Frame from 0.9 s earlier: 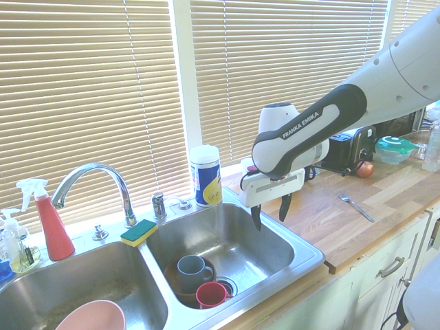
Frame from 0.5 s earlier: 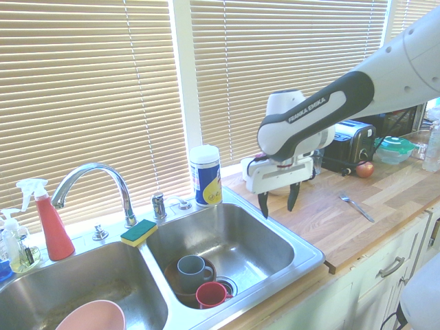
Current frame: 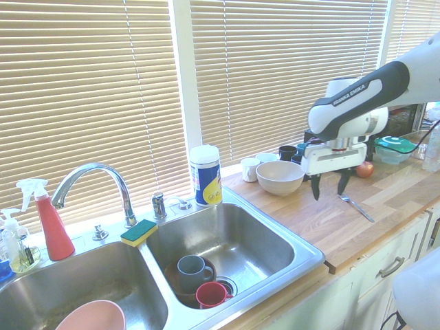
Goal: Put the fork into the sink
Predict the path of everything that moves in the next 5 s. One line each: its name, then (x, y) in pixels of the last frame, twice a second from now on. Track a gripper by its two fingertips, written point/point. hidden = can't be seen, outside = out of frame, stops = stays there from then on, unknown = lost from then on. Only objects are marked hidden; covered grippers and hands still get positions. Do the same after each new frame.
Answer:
metal fork: (357, 208) (357, 208) (357, 208) (357, 208) (355, 208) (351, 196) (347, 185) (324, 185) (263, 207) (224, 245) (227, 269)
white robot gripper with black fingers: (317, 200)/(340, 195) (340, 209)/(362, 203) (344, 210)/(365, 205) (340, 210)/(359, 206) (343, 208)/(355, 206) (343, 197)/(351, 195) (342, 186)/(348, 185) (321, 185)/(325, 184) (260, 206)/(264, 205) (220, 245)/(224, 244) (224, 269)/(228, 268)

